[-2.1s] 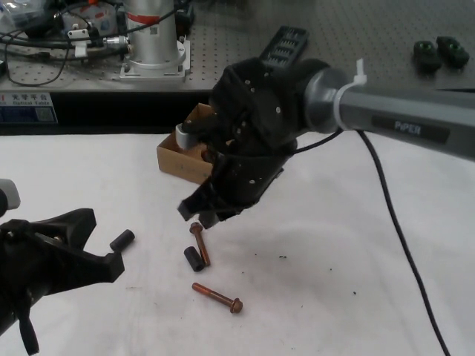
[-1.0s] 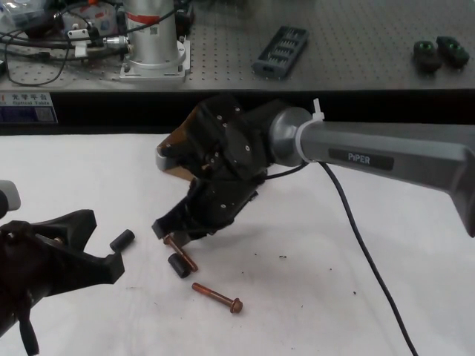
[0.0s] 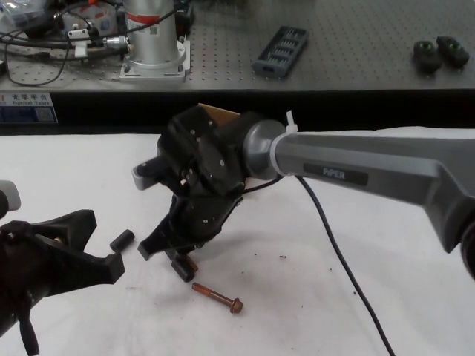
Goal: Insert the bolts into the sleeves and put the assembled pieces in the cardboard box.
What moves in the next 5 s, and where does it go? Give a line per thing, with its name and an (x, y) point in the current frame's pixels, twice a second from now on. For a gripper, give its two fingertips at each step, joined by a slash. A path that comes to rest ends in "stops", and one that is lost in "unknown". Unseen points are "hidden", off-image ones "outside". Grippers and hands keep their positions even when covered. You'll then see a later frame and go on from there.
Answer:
copper-colored flange bolt: (181, 252) (186, 251) (189, 244) (213, 220) (270, 225) (298, 235) (314, 237) (314, 233) (313, 230) stops
robot's left gripper: (89, 231)/(90, 231) (89, 231)/(90, 231) (89, 231)/(90, 231) (89, 231)/(90, 231) (98, 229)/(102, 230) (89, 226)/(92, 226) (105, 175)/(109, 176) (108, 214)/(117, 219) (99, 207)/(117, 220) (102, 223)/(118, 235) (102, 233)/(118, 244)
robot's right gripper: (177, 248)/(191, 240) (185, 243)/(189, 240) (186, 242)/(190, 240) (198, 191)/(202, 188) (292, 224)/(296, 222) (313, 232)/(318, 231) (313, 224)/(318, 222) (314, 222)/(319, 219) (314, 217)/(319, 215) stops

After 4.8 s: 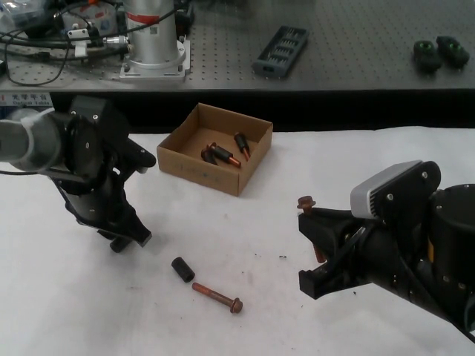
copper-colored flange bolt: (313, 229) (313, 229) (313, 229) (314, 229) (314, 229) (314, 229) (314, 229) (314, 228) (315, 228) (315, 225) (296, 161)
black cylindrical sleeve: (122, 241) (122, 241) (122, 241) (122, 241) (122, 241) (122, 242) (123, 243) (126, 242) hidden (156, 220) (166, 195)
robot's left gripper: (102, 231)/(118, 242) (102, 231)/(118, 243) (87, 193)/(105, 206) (87, 195)/(106, 208) (102, 232)/(118, 243) (115, 244)/(131, 254) (118, 250)/(134, 259) (127, 252)/(136, 256) (154, 209)/(164, 209) (154, 234)/(162, 238) (153, 219)/(163, 226)
robot's right gripper: (314, 217)/(319, 215) (314, 217)/(319, 215) (314, 217)/(319, 215) (314, 217)/(319, 215) (315, 217)/(320, 215) (315, 217)/(320, 215) (315, 217)/(320, 215) (315, 217)/(319, 214) (315, 216)/(320, 213) (315, 214)/(320, 211) (298, 149)/(303, 146)

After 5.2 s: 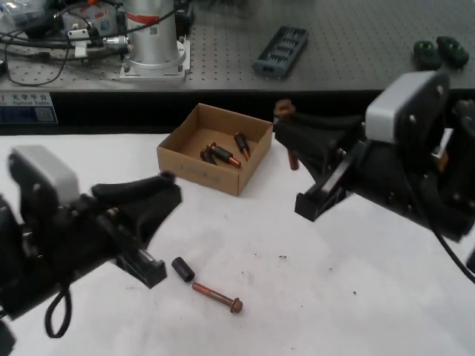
copper-colored flange bolt: (289, 135) (252, 143) (238, 154) (226, 166) (218, 176) (217, 181) (216, 186) (215, 190) (218, 195) stops
black cylindrical sleeve: (170, 185) (208, 223) (212, 224) (223, 230) (229, 232) (229, 231) (229, 235) (229, 239) (229, 243) (227, 235) (225, 231)
robot's left gripper: (171, 201)/(180, 208) (202, 229)/(209, 236) (210, 236)/(216, 244) (226, 243)/(231, 252) (228, 243)/(232, 251) (228, 241)/(232, 250) (224, 239)/(228, 247) (228, 251)/(231, 259) (229, 254)/(232, 263) (228, 249)/(231, 258) (223, 242)/(227, 250)
robot's right gripper: (291, 126)/(295, 123) (251, 140)/(254, 137) (239, 146)/(241, 142) (220, 164)/(221, 161) (220, 164)/(221, 161) (219, 171)/(220, 168) (221, 176)/(221, 172) (217, 179)/(218, 176) (218, 187)/(219, 184) stops

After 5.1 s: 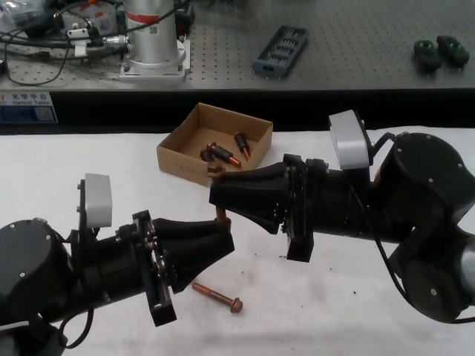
copper-colored flange bolt: (219, 198) (218, 200) (217, 203) (217, 205) (215, 215) (211, 230) (185, 211) (152, 184) (144, 126) (184, 82) (196, 92)
black cylindrical sleeve: (224, 231) (220, 225) (217, 222) (217, 223) (215, 224) (213, 225) (185, 203) (152, 176) (143, 116) (183, 73) (195, 86)
robot's left gripper: (223, 241)/(227, 249) (219, 235)/(224, 243) (216, 229)/(220, 237) (216, 233)/(221, 241) (216, 237)/(221, 245) (215, 237)/(220, 245) (195, 222)/(202, 228) (179, 197)/(187, 200) (132, 144)/(144, 142) (186, 75)/(198, 74) (198, 105)/(208, 105)
robot's right gripper: (218, 188)/(219, 184) (218, 189)/(219, 186) (217, 195)/(218, 192) (217, 196)/(218, 193) (215, 202)/(220, 190) (213, 216)/(219, 191) (270, 220)/(263, 184) (319, 248)/(328, 219) (329, 220)/(350, 200) (346, 200)/(365, 200) (351, 197)/(371, 199)

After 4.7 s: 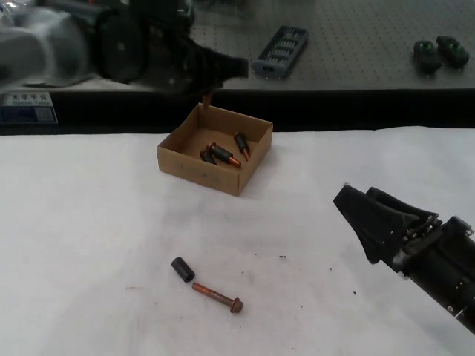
copper-colored flange bolt: (203, 81) (191, 100) (197, 132) (200, 141) (203, 151) stops
black cylindrical sleeve: (202, 73) (190, 94) (197, 126) (200, 136) (203, 145) (203, 145) (203, 145) (203, 145) (203, 145) hidden (203, 145)
robot's left gripper: (208, 96)/(219, 95) (193, 111)/(203, 111) (200, 140)/(209, 140) (204, 151)/(224, 149) (210, 115)/(230, 112) (180, 83)/(181, 84) (164, 193)/(165, 193) (163, 229)/(164, 229) (160, 231)/(187, 240) (166, 236)/(173, 257) (182, 272)/(169, 300)
robot's right gripper: (351, 197)/(370, 199) (350, 197)/(371, 199) (350, 198)/(371, 199) (349, 200)/(371, 200) (348, 201)/(371, 200) (347, 203)/(370, 201) (344, 209)/(367, 207) (344, 207)/(367, 205) (339, 206)/(358, 196) (336, 210)/(354, 194) (336, 211)/(354, 193)

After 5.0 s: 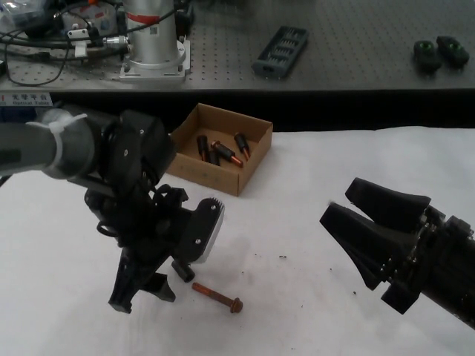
black cylindrical sleeve: (183, 270) (183, 270) (185, 269) (186, 269) hidden hidden (112, 284) (108, 288) (101, 293) (99, 297) (99, 299)
copper-colored flange bolt: (218, 297) (218, 297) (218, 297) (218, 297) (218, 297) (218, 297) (218, 297) (218, 297) (218, 297) (221, 290) (224, 283)
robot's left gripper: (182, 272)/(169, 300) (190, 257)/(176, 284) (184, 279)/(178, 290) (202, 261)/(203, 272) (179, 227)/(188, 232) (150, 166)/(162, 167) (111, 260)/(124, 261) (101, 308)/(113, 310) (91, 305)/(104, 309) (90, 312)/(102, 316) (90, 313)/(102, 317)
robot's right gripper: (336, 211)/(354, 193) (336, 211)/(354, 193) (336, 210)/(354, 193) (327, 221)/(342, 198) (315, 237)/(321, 203) (317, 193)/(339, 170) (288, 275)/(309, 242) (245, 288)/(253, 249) (226, 298)/(232, 261) (223, 273)/(224, 268) (237, 269)/(237, 266)

